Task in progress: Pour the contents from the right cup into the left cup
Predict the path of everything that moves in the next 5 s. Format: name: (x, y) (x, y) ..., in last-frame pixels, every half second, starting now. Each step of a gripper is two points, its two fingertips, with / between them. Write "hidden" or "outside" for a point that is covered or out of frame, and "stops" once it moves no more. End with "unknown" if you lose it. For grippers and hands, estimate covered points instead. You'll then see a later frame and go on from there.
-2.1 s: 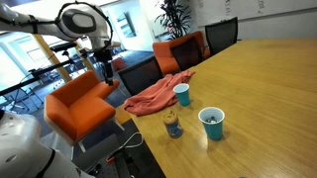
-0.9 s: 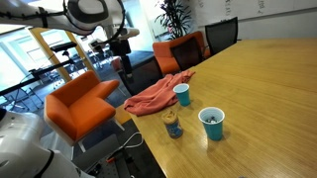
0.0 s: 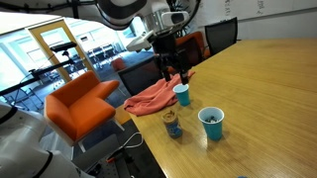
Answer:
teal plastic cup: (212, 123) (212, 123) (212, 123) (213, 123) (215, 122) (215, 120) (214, 110) (192, 81) (183, 73) (189, 80) (195, 79)
gripper: (185, 83)/(169, 81) (209, 96)/(188, 91) (232, 109)/(208, 104) (245, 125)/(219, 118) (240, 122)/(226, 119) (228, 114)/(226, 113) (223, 101)/(222, 100) (198, 69)/(197, 69) (187, 61)/(187, 61) (193, 70)/(192, 70) (194, 68)/(194, 68)

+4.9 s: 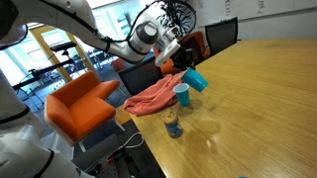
teal plastic cup: (195, 80) (196, 75) (197, 70) (195, 71) (191, 74) (189, 74) (189, 75) (188, 76) (187, 77) (187, 74) (187, 71)
gripper: (195, 69)/(194, 69) (192, 65)/(192, 65) (191, 61)/(191, 62) (191, 62)/(191, 63) (185, 67)/(184, 68) (183, 66)/(183, 66) (182, 66)/(182, 66) (182, 70)/(182, 70) (180, 72)/(180, 72) (179, 69)/(180, 70) (180, 67)/(180, 68)

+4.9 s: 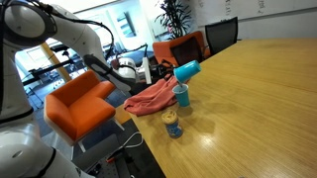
teal plastic cup: (187, 71) (187, 69) (188, 66) (192, 57) (199, 56) (202, 63) (202, 73) (203, 85) (204, 96) (204, 98) (205, 99)
gripper: (179, 68)/(180, 69) (180, 66)/(180, 67) (180, 63)/(180, 64) (184, 49)/(184, 50) (193, 46)/(193, 47) (196, 54)/(196, 54) (198, 64)/(198, 64) (202, 77)/(202, 77) (205, 94)/(204, 93) (206, 95)/(205, 95) (209, 97)/(208, 96)

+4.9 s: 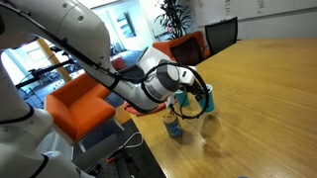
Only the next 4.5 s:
teal plastic cup: (205, 98) (206, 102) (207, 105) (209, 108) stops
gripper: (207, 96)/(207, 95) (210, 101)/(209, 100) (211, 104)/(210, 103) (212, 108)/(212, 107) (215, 105)/(214, 105) (215, 106)/(215, 105) (214, 105)/(213, 104) (215, 107)/(214, 106) (218, 102)/(211, 95) (207, 71)/(195, 67)

